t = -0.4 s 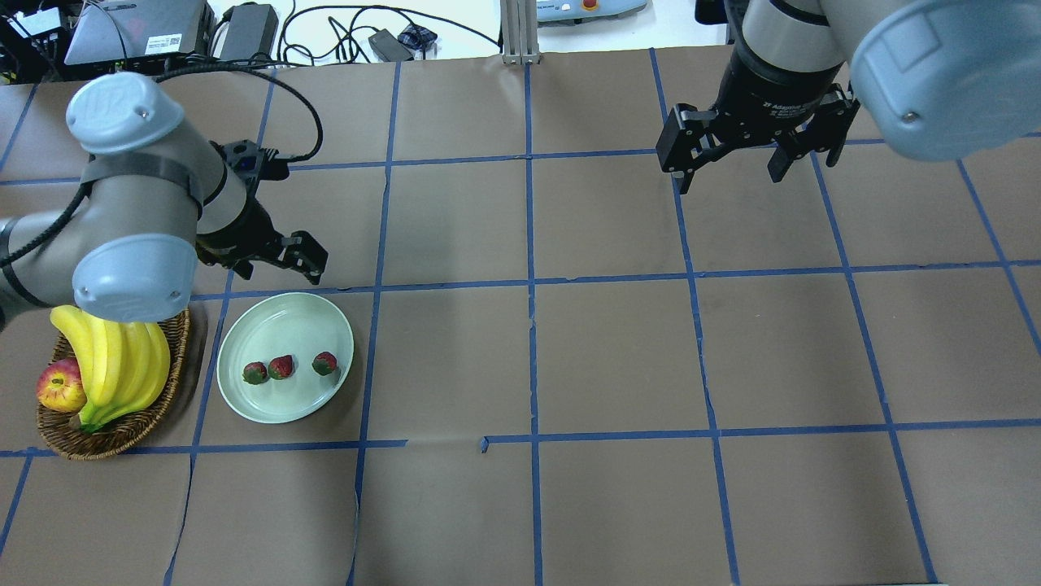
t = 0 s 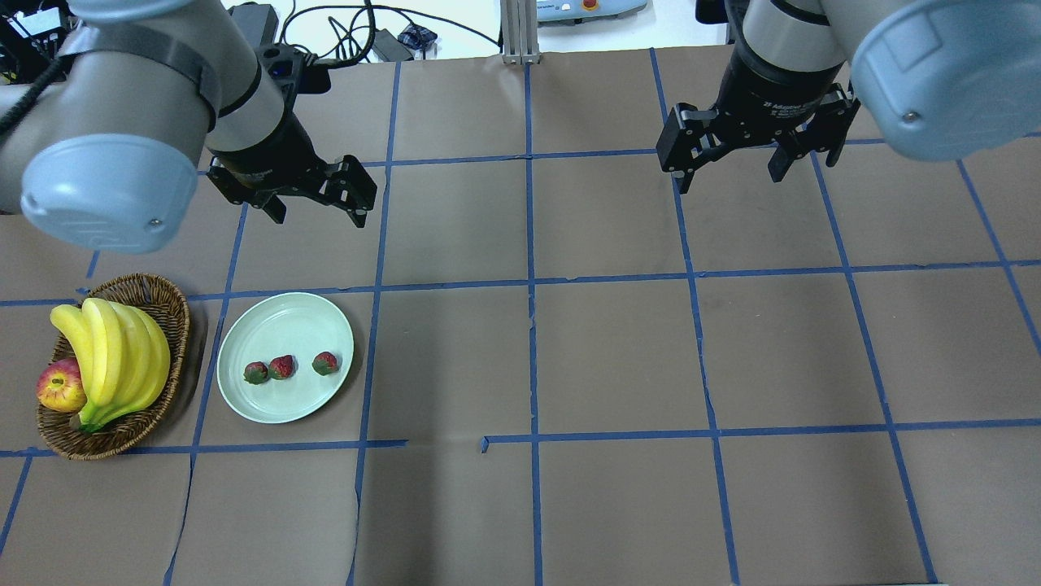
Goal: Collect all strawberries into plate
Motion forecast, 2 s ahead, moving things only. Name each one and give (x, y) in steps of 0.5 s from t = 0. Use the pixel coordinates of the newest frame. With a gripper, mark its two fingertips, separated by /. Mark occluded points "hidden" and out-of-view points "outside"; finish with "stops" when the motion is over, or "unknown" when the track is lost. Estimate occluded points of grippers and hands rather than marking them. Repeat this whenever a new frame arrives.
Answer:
robot's left gripper: (284, 219)/(357, 221) (243, 182)/(325, 191) (240, 192)/(322, 198) (249, 184)/(330, 188) (245, 168)/(327, 171)
robot's right gripper: (684, 186)/(770, 175) (686, 179)/(773, 169) (691, 154)/(780, 143) (693, 141)/(783, 129) (691, 143)/(782, 132)

